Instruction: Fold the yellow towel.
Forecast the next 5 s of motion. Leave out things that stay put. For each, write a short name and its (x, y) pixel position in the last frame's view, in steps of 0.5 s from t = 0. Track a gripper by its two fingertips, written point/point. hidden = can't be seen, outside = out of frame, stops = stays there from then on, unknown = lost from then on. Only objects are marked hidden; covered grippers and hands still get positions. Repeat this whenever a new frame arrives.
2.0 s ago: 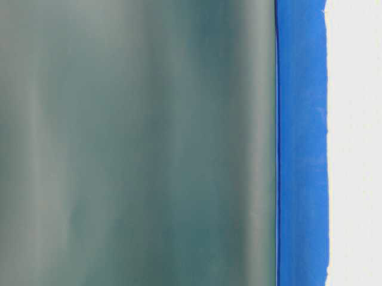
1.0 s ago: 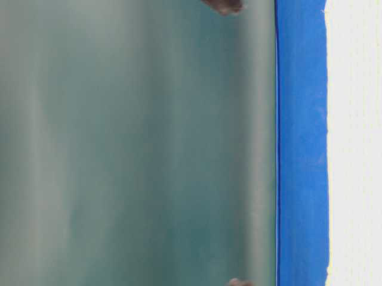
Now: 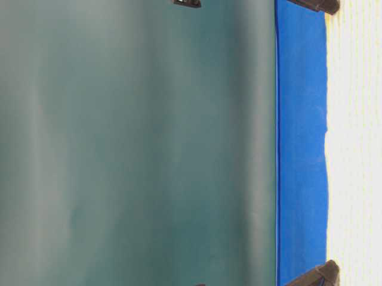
yellow striped towel: (355, 143) (354, 143) (347, 138) (342, 141) (346, 137) (365, 130) (376, 123) (378, 98) stops
robot's left gripper: (319, 274)/(335, 268) (330, 272)/(333, 272) (319, 279)/(322, 279) (298, 268)/(300, 267) outside outside outside outside outside outside outside
robot's right gripper: (331, 15)/(317, 6) (324, 13)/(321, 10) (304, 20)/(301, 17) (289, 21)/(287, 18) (303, 3)/(301, 2) outside outside outside outside outside outside

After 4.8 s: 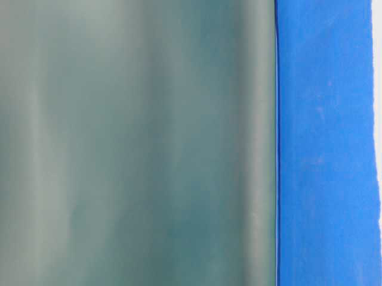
yellow striped towel: (378, 98) (378, 98) (378, 98) (377, 92) (355, 117) (333, 141) (319, 156) (308, 167) (310, 72) (308, 53) (319, 80)
robot's left gripper: outside outside outside outside outside outside outside (256, 214)/(257, 219) (295, 22)/(298, 19) outside (338, 58)/(343, 57)
robot's right gripper: outside outside outside outside outside outside (242, 43)/(240, 41) (216, 80)/(215, 77) (209, 102)/(208, 99) (208, 101)/(207, 97) (225, 114)/(224, 110)

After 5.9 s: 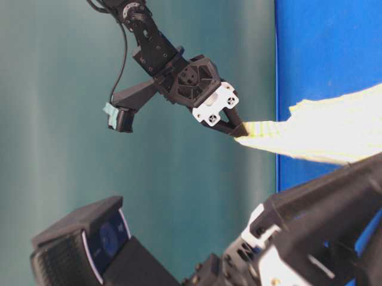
yellow striped towel: (337, 129) (340, 142) (343, 155) (343, 155) (343, 155) (343, 155) (343, 155) (339, 153) (339, 153) (334, 151) (332, 149)
robot's left gripper: outside (368, 157)/outside (290, 202)/(303, 205) (264, 217)/(271, 210) (244, 211)/(252, 194) (264, 204)/(274, 182) (287, 199)/(300, 176) (291, 188)/(291, 186) (289, 187)/(290, 185) (274, 185)/(275, 183) (280, 183)/(280, 181)
robot's right gripper: (241, 141)/(238, 134) (245, 152)/(235, 133) (239, 114)/(230, 96) (229, 93)/(225, 76) (240, 109)/(236, 88) (279, 119)/(273, 94) (298, 123)/(294, 95) (297, 116)/(297, 111) (296, 116)/(295, 111) (278, 113)/(278, 108) (279, 115)/(278, 110)

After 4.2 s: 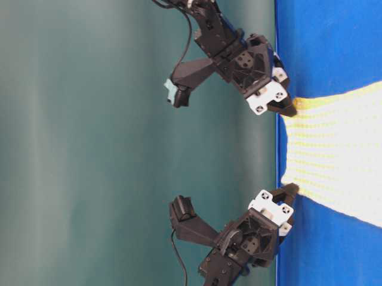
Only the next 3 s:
yellow striped towel: (337, 153) (333, 150) (333, 149) (339, 151) (352, 150) (361, 145) (362, 146)
robot's left gripper: (288, 187)/(289, 185) (275, 185)/(275, 183) (279, 183)/(280, 181) (288, 195)/(289, 195) (352, 238)/(355, 240) outside outside
robot's right gripper: (290, 116)/(289, 111) (277, 112)/(277, 107) (281, 116)/(281, 112) (300, 108)/(299, 104) (343, 96)/(341, 94) (352, 93)/(350, 91) (368, 87)/(364, 85)

